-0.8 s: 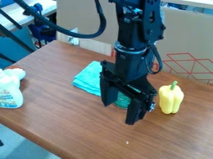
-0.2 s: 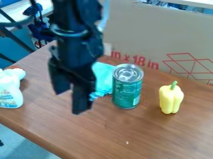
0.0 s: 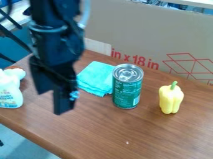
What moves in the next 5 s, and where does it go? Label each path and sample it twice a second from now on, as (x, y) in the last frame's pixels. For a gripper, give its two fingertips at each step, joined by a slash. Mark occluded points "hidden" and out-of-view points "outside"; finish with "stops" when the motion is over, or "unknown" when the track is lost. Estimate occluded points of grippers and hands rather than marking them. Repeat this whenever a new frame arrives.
white cleanser bottle: (7, 90) (7, 90) (7, 90) (7, 90) (7, 90) (7, 90) (7, 90) (8, 90) (11, 90) (31, 81) (84, 91)
black robot gripper: (43, 92)/(61, 113) (1, 92)/(21, 108) (0, 86)/(0, 98) (0, 78)/(0, 89) (0, 73)/(0, 82) (0, 71)/(0, 80) (0, 73)/(4, 81) (0, 75)/(5, 81) (0, 76)/(6, 80) (18, 66)/(26, 69) (78, 73)/(86, 77)

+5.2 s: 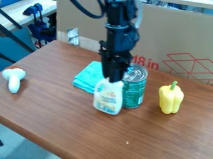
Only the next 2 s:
white cleanser bottle: (109, 96) (153, 133) (160, 139) (154, 140) (149, 142)
black robot gripper: (107, 77)/(114, 82) (156, 111)/(166, 120) (163, 119)/(173, 129) (151, 123)/(159, 138) (139, 127)/(152, 146)

